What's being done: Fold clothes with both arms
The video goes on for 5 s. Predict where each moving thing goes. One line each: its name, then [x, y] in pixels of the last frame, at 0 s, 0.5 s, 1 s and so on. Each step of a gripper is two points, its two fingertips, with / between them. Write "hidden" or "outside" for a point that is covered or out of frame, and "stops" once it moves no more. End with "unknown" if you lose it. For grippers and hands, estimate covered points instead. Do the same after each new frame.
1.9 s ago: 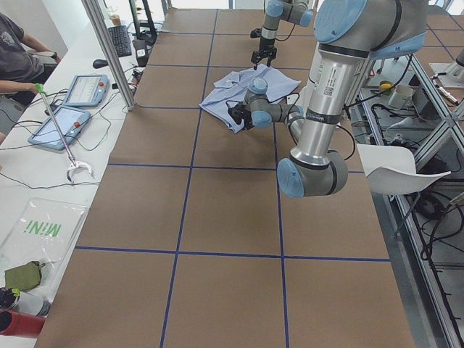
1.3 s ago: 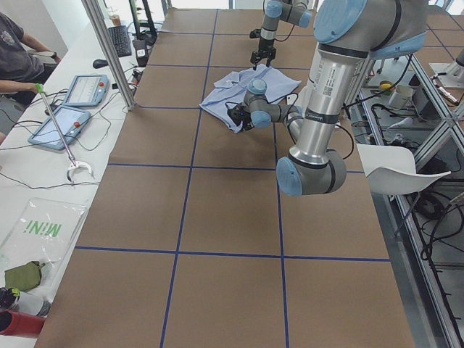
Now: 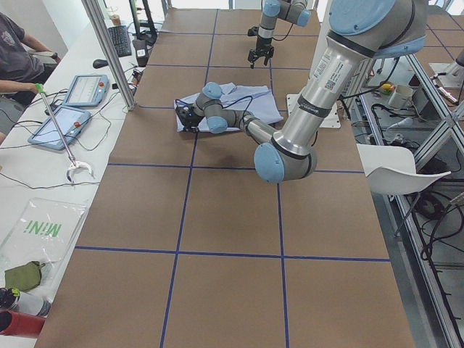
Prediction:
light blue shirt: [230, 108] [221, 112] [215, 115] stops
robot's left gripper: [186, 130]/[186, 130] [165, 128]/[164, 128] [172, 129]/[169, 120] [177, 131]/[175, 123] stops
robot's right gripper: [252, 69]/[265, 66] [247, 72]/[259, 70] [247, 85]/[256, 79] [257, 101]/[258, 90] [261, 102]/[258, 90] [261, 103]/[257, 91] [258, 102]/[254, 90] [251, 94]/[247, 81] [250, 86]/[247, 74] [238, 90]/[236, 78] [226, 99]/[225, 87]

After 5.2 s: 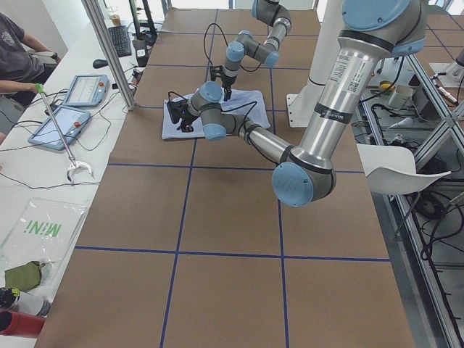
robot's left gripper: [178, 129]/[176, 120] [178, 129]/[176, 121] [179, 130]/[176, 122] [180, 134]/[178, 125] [181, 134]/[178, 126] [181, 134]/[178, 126] [183, 134]/[180, 124] [185, 134]/[182, 122] [185, 135]/[182, 123] [186, 137]/[182, 125] [187, 140]/[183, 128]
robot's right gripper: [225, 101]/[224, 88] [226, 104]/[225, 91] [226, 101]/[224, 89] [223, 86]/[221, 74] [226, 81]/[226, 70] [236, 83]/[243, 76] [247, 87]/[258, 84] [252, 91]/[263, 89] stops

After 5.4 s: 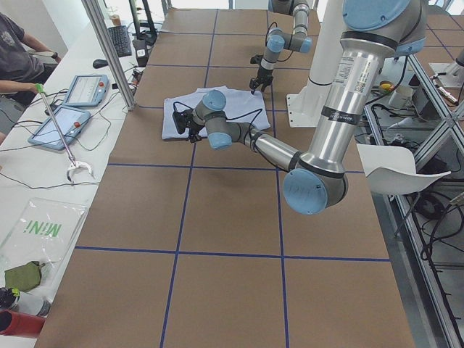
light blue shirt: [215, 113] [215, 113] [215, 113] [215, 113] [215, 113] [215, 113] [215, 113] [218, 111] [226, 109] [233, 107] [228, 107]
robot's left gripper: [187, 140]/[183, 128] [188, 139]/[184, 127] [191, 137]/[187, 125] [223, 133]/[216, 118] [257, 134]/[247, 120] [272, 132]/[262, 120] [272, 130]/[264, 121] [265, 126]/[265, 125] [269, 111]/[269, 111] [279, 98]/[279, 98] [256, 92]/[256, 92]
robot's right gripper: [252, 94]/[262, 92] [255, 94]/[259, 93] [256, 93]/[256, 92] [258, 90]/[258, 90] [260, 90]/[260, 90] [260, 90]/[260, 90] [260, 90]/[260, 90] [260, 90]/[260, 90] [268, 84]/[268, 84] [277, 72]/[277, 72] [254, 64]/[254, 64]

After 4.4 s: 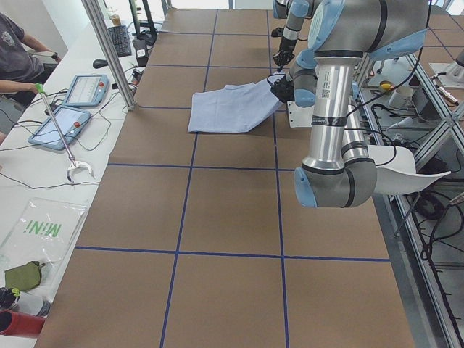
light blue shirt: [233, 107] [229, 107] [224, 107] [219, 107] [217, 107] [215, 107] stops
robot's left gripper: [279, 99]/[279, 99] [260, 92]/[260, 92] [232, 95]/[231, 94] [212, 101]/[212, 101] [199, 111]/[199, 111] [192, 119]/[192, 119] [188, 122]/[188, 122] [179, 126]/[175, 118] [170, 134]/[170, 120] [152, 175]/[164, 157] [140, 212]/[155, 192]
robot's right gripper: [278, 73]/[279, 73] [258, 65]/[258, 65] [232, 68]/[232, 68] [215, 75]/[215, 75] [203, 84]/[203, 84] [197, 89]/[197, 89] [186, 91]/[193, 91] [177, 84]/[191, 83] [180, 67]/[191, 62] [191, 37]/[195, 31] [206, 12]/[206, 5]

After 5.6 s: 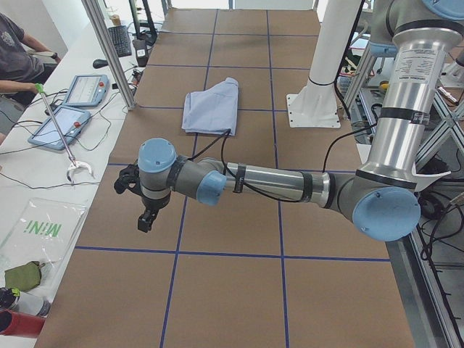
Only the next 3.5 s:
robot's left gripper: [149, 227]/[163, 205] [167, 232]/[180, 209] [179, 241]/[191, 217] [181, 239]/[193, 216] [178, 233]/[191, 210] [179, 238]/[192, 214] stops
robot's right gripper: outside [224, 2]/outside [224, 4]/outside [227, 5]/outside stops

